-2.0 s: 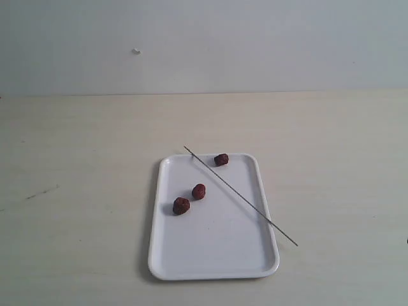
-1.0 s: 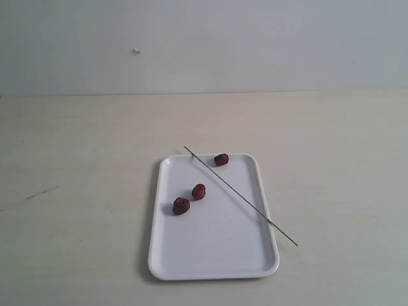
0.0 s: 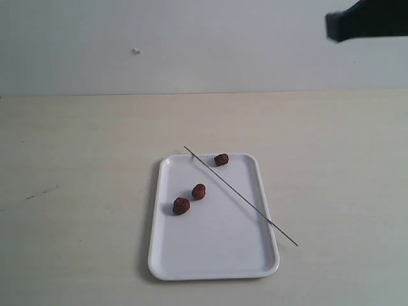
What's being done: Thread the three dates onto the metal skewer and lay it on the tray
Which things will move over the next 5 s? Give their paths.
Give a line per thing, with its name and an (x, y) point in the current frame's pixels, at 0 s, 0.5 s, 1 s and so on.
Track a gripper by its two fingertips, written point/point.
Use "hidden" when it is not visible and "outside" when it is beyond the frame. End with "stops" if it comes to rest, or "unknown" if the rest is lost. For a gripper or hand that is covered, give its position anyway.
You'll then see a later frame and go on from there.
thin metal skewer: (241, 196) (241, 196) (241, 196) (241, 196) (241, 196) (241, 196) (240, 196) (238, 199) (237, 176) (241, 146) (270, 129)
robot's right gripper: outside (325, 52)/(325, 52) (194, 142)/(194, 142) (260, 168)/(260, 167) (240, 198)/(254, 175) (237, 212)/(251, 189) (231, 216)/(246, 195) (233, 223)/(246, 205) (243, 211)/(244, 210) (254, 161)/(255, 160) (287, 143)/(288, 142)

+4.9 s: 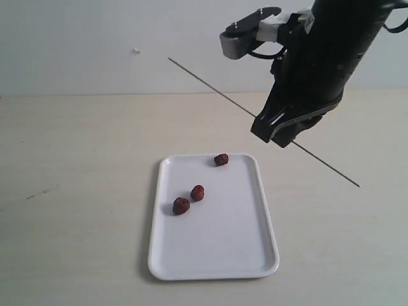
thin metal skewer: (264, 122) (293, 153) (290, 162) (289, 166) (287, 162) (294, 117) (303, 102) (310, 124) (309, 125) (307, 125) (301, 123)
robot's left gripper: outside outside outside outside outside outside (86, 108)/(93, 111) (138, 148)/(148, 166) (184, 183)/(173, 218) (187, 187)/(172, 219) (188, 194)/(172, 225)
robot's right gripper: (279, 140)/(280, 139) (306, 176)/(307, 174) (305, 191)/(306, 190) (301, 187)/(302, 186) (302, 189)/(303, 188) (289, 141)/(290, 141) (301, 137)/(302, 137) (317, 145)/(317, 144) (315, 145)/(316, 144) (313, 145)/(313, 145) (306, 144)/(307, 144)

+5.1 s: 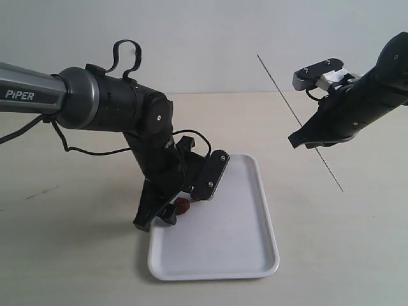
thin metal skewer: (300, 123) (300, 120) (300, 119) (300, 118) (300, 117) (298, 123) (294, 138) (280, 148) (259, 154) (238, 160) (239, 159)
dark red date: (181, 205) (181, 205) (181, 205) (182, 204) (182, 204) (180, 188) (175, 148) (167, 124) (159, 111) (150, 97) (159, 96)
robot's left gripper: (188, 193)/(173, 224) (189, 196)/(173, 227) (187, 200)/(176, 222) (187, 200)/(178, 220) (187, 201)/(178, 219) (187, 195)/(180, 213) (187, 152)/(189, 169) (145, 104)/(148, 111) (138, 99)/(141, 104) (152, 103)/(155, 108) (162, 102)/(165, 106)
robot's right gripper: (306, 144)/(307, 144) (306, 143)/(307, 142) (306, 141)/(307, 141) (306, 140)/(307, 139) (305, 139)/(306, 139) (305, 139)/(306, 139) (305, 145)/(306, 144) (281, 186)/(281, 185) (260, 190)/(260, 189) (260, 186)/(260, 186) (260, 186)/(260, 185)

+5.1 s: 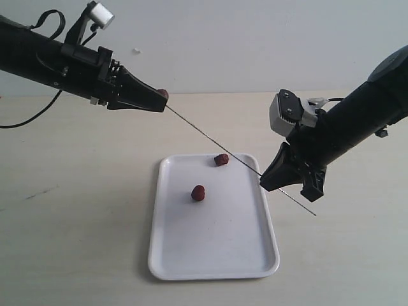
dark red date: (161, 96) (158, 101) (155, 103) (148, 97) (147, 100) (152, 105) (152, 106) (150, 103) (153, 105) (160, 111) (179, 112)
robot's left gripper: (164, 103)/(167, 107) (161, 108)/(165, 113) (158, 106)/(162, 112) (147, 101)/(152, 107) (149, 104)/(153, 110) (159, 109)/(163, 115) (153, 111)/(157, 117) (152, 107)/(156, 113) (154, 109)/(158, 115) (159, 115)/(163, 121) (182, 117)/(186, 124)

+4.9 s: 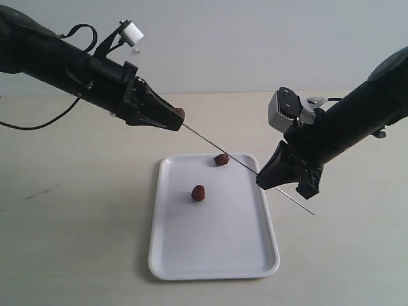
thin metal skewer: (237, 160) (217, 140) (206, 123) (210, 110) (245, 111) (295, 119) stops
dark red date: (178, 115) (183, 100) (187, 96) (209, 112) (250, 124) (295, 125) stops
robot's left gripper: (180, 119)/(184, 126) (187, 103)/(192, 109) (190, 102)/(194, 107) (189, 101)/(198, 112) (175, 120)/(185, 138) (192, 153)/(216, 177) (182, 174)/(213, 189) (183, 193)/(215, 210) (191, 192)/(213, 204) (194, 193)/(209, 202) (192, 190)/(204, 197)
robot's right gripper: (257, 185)/(257, 184) (233, 172)/(233, 171) (218, 149)/(219, 149) (220, 142)/(220, 141) (261, 132)/(261, 132) (299, 139)/(300, 138) stops

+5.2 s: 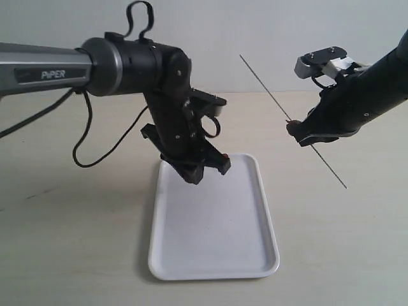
thin metal skewer: (293, 121) (287, 153) (262, 160) (255, 158) (256, 155) (257, 154) (262, 150) (260, 150) (257, 152) stops
dark red date: (295, 128) (292, 159) (273, 169) (268, 168) (270, 164) (270, 163) (274, 160) (271, 161) (268, 163) stops
dark red date: hidden (185, 140) (168, 105) (165, 106) (168, 108) (169, 107) (170, 97) (169, 96) (169, 99) (171, 101) (177, 103)
robot's left gripper: (189, 175)/(201, 181) (185, 142)/(194, 140) (166, 102)/(172, 96) (168, 109)/(175, 103) (172, 111)/(179, 105) (175, 110)/(182, 105) (174, 97)/(181, 91) (172, 100)/(179, 95) (173, 99)/(180, 94) (173, 102)/(180, 96) (186, 106)/(194, 101)
robot's right gripper: (299, 142)/(300, 141) (298, 171)/(299, 170) (278, 178)/(278, 177) (274, 178)/(274, 178) (275, 175)/(275, 174) (276, 174)/(276, 173) (280, 171)/(280, 171) (277, 174)/(278, 173) (274, 177)/(275, 176) (274, 177)/(274, 176) (271, 174)/(271, 173)

